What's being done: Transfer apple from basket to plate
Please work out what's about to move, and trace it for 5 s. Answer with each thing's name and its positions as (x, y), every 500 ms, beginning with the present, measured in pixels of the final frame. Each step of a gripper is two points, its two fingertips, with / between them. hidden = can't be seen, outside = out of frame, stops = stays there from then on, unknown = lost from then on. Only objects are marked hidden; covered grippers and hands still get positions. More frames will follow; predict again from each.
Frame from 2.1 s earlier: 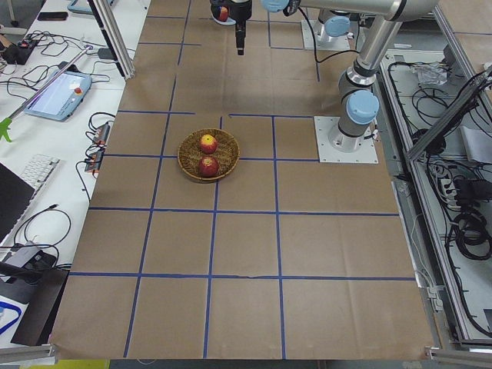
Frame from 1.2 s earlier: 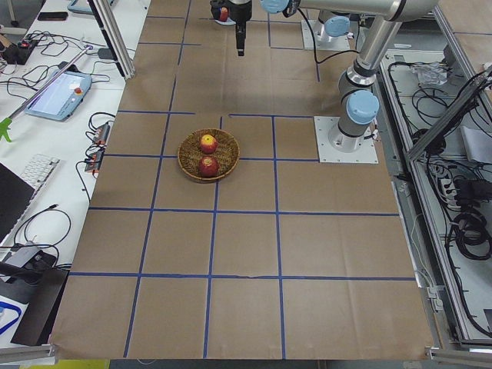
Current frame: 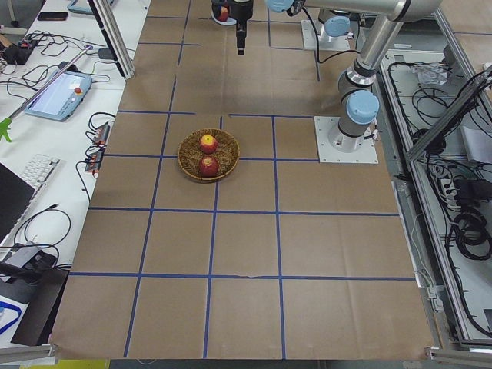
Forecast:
red-yellow apple: (208, 144) (208, 144) (208, 144) (208, 144) (208, 144) (208, 144) (208, 143) (207, 132) (206, 106) (213, 94) (219, 81)
robot's left gripper: (241, 56)/(241, 41) (231, 76)/(236, 61) (218, 105)/(226, 90) (207, 133)/(214, 117) (205, 144)/(208, 128) (207, 149)/(209, 133) (207, 150)/(208, 137) (204, 141)/(205, 131) (206, 110)/(206, 100) (218, 85)/(219, 76) (217, 75)/(219, 67)

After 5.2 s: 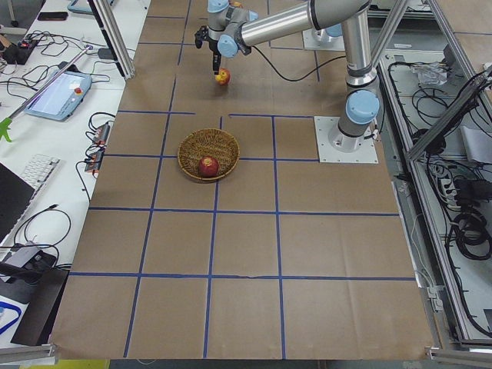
robot's left gripper: (216, 74)/(218, 64) (216, 73)/(218, 61) (215, 71)/(217, 59) (213, 72)/(215, 58) (217, 76)/(221, 61) (222, 72)/(225, 57) (222, 66)/(225, 51) (223, 66)/(226, 51) (223, 69)/(226, 54) stops
robot's right gripper: outside outside outside (234, 1)/outside (227, 24)/(229, 13) (217, 57)/(220, 46) (217, 77)/(220, 64) (220, 82)/(223, 70) (221, 80)/(222, 72) (217, 60)/(219, 53) (219, 12)/(220, 5)

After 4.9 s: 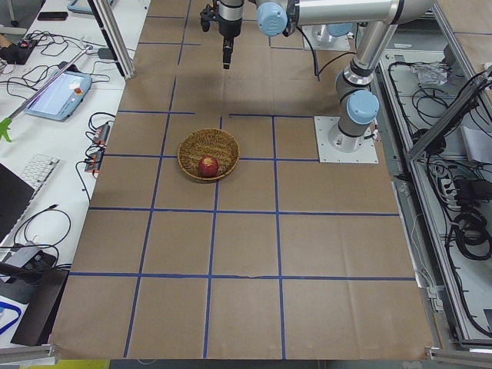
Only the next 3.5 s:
robot's right gripper: (218, 17)/(219, 10) outside outside outside (229, 4)/outside (227, 3)/outside outside outside

